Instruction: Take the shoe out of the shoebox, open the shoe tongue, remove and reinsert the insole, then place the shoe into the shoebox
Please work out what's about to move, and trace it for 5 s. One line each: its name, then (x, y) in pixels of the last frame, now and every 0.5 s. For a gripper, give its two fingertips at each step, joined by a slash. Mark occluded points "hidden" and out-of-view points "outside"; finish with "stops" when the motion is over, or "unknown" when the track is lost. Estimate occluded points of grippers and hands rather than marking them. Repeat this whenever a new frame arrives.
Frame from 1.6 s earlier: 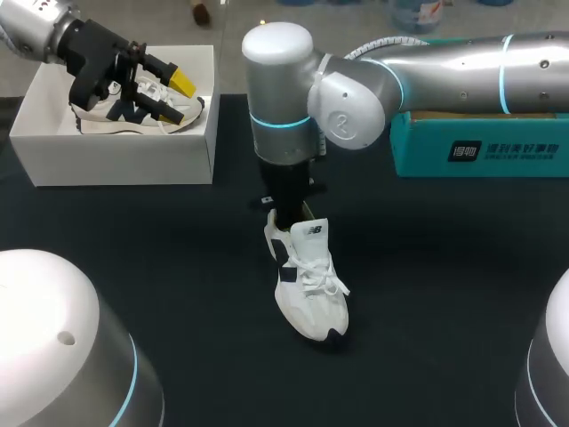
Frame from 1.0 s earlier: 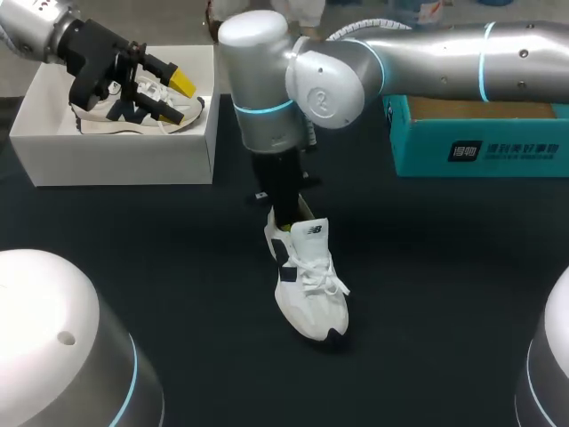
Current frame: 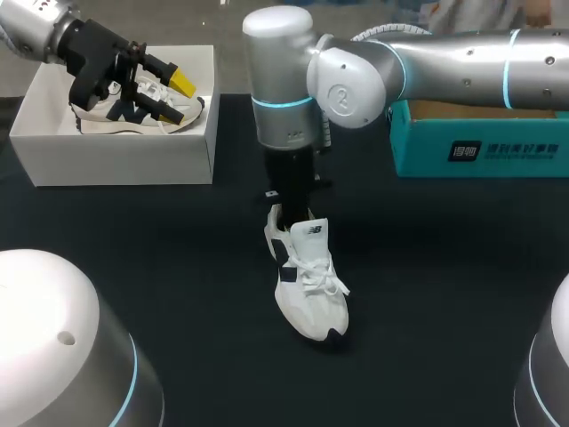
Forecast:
robot's right gripper: (297, 239)/(297, 239) (298, 246)/(299, 246) (286, 255)/(317, 249) (278, 256)/(324, 247) (280, 250)/(326, 240) (279, 245)/(327, 236) (275, 248)/(325, 242) (298, 263)/(315, 261) (312, 260)/(312, 260) (305, 249)/(305, 249) (323, 257)/(323, 257)

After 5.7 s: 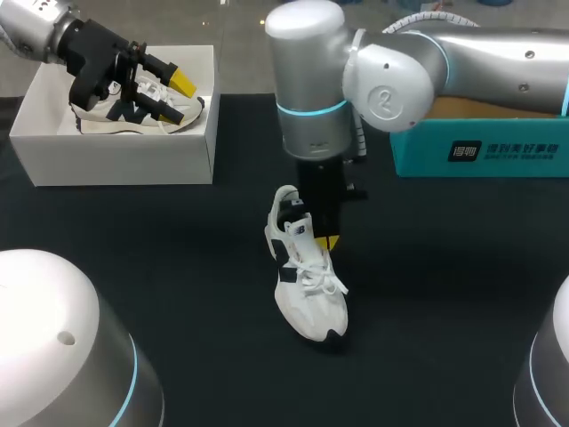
robot's right gripper: (328, 248)/(328, 248) (315, 244)/(315, 244) (311, 237)/(311, 237) (304, 233)/(304, 233) (305, 232)/(305, 232) (308, 208)/(308, 208) (297, 207)/(297, 207) (301, 193)/(302, 191) (297, 202)/(305, 182) (300, 197)/(300, 167) (303, 203)/(295, 167)

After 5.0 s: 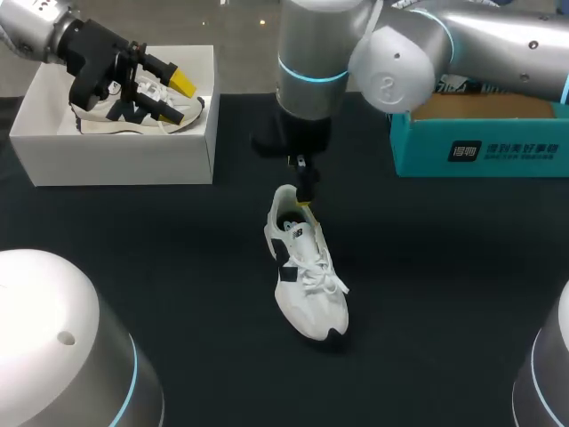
white sneaker with dark patches: (306, 269) (306, 269) (306, 269) (307, 268) (312, 260) (328, 238) (356, 206) (374, 183) (389, 176) (457, 150) (514, 138)
robot's right gripper: (303, 203)/(295, 167) (293, 206)/(282, 172) (289, 210)/(276, 178) (289, 215)/(281, 193) (287, 207)/(286, 203) (299, 186)/(297, 182) (322, 146)/(320, 141) (334, 124)/(332, 119) (346, 117)/(343, 112) (421, 92)/(419, 87) (472, 82)/(469, 77)

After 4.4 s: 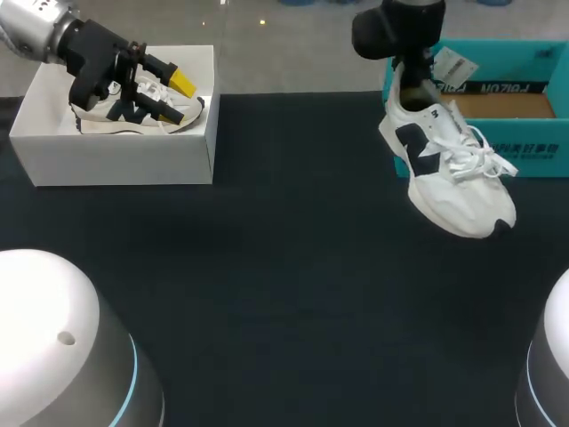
white sneaker with dark patches: (445, 153) (502, 140) (513, 139) (536, 131) (567, 105) (567, 85) (567, 83) (566, 88) (555, 91) (539, 79) (528, 67)
robot's right gripper: (405, 94)/(403, 89) (466, 84)/(463, 79) (473, 83)/(471, 78) (489, 75)/(487, 70) (544, 51)/(541, 46) (567, 40)/(567, 36) outside outside outside outside outside

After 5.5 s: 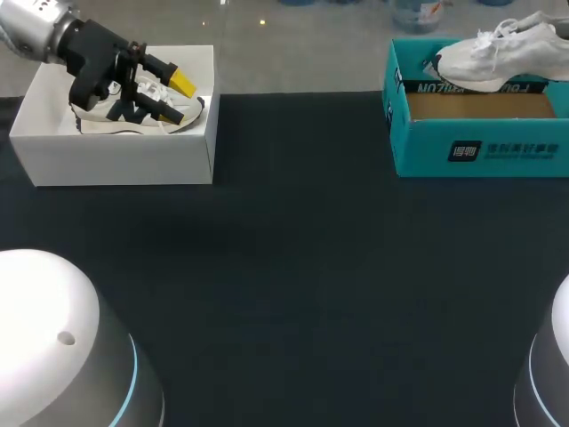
white sneaker with dark patches: (516, 55) (514, 54) (511, 68) (505, 92) (500, 112) (495, 121) stops
robot's left gripper: (192, 94)/(183, 120) (192, 94)/(183, 120) (192, 94)/(183, 120) (192, 94)/(183, 120) (192, 94)/(183, 120) (192, 94)/(183, 120) (192, 94)/(183, 120) (192, 94)/(183, 120) (192, 94)/(183, 120) (192, 94)/(183, 120) (182, 88)/(164, 105)
robot's right gripper: outside outside outside outside (567, 117)/outside (557, 132)/(564, 132) (541, 117)/outside (542, 85)/outside (527, 78)/outside (524, 82)/outside (524, 82)/outside

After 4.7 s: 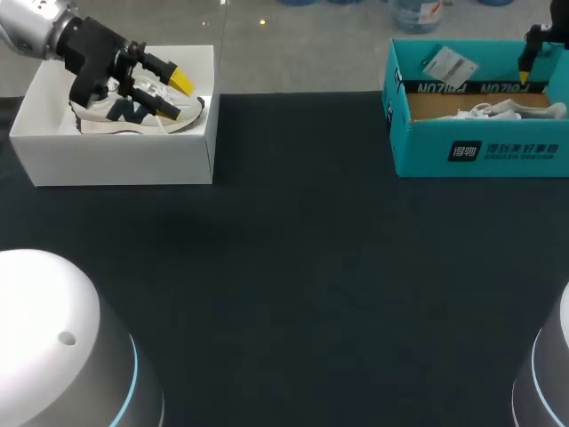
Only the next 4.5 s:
robot's left gripper: (191, 92)/(180, 115) (176, 81)/(151, 93) (154, 71)/(118, 71) (149, 74)/(110, 71) (150, 72)/(110, 69) (123, 67)/(82, 62) (107, 70)/(68, 62) (108, 67)/(69, 60) (96, 63)/(56, 58) (87, 68)/(66, 66)

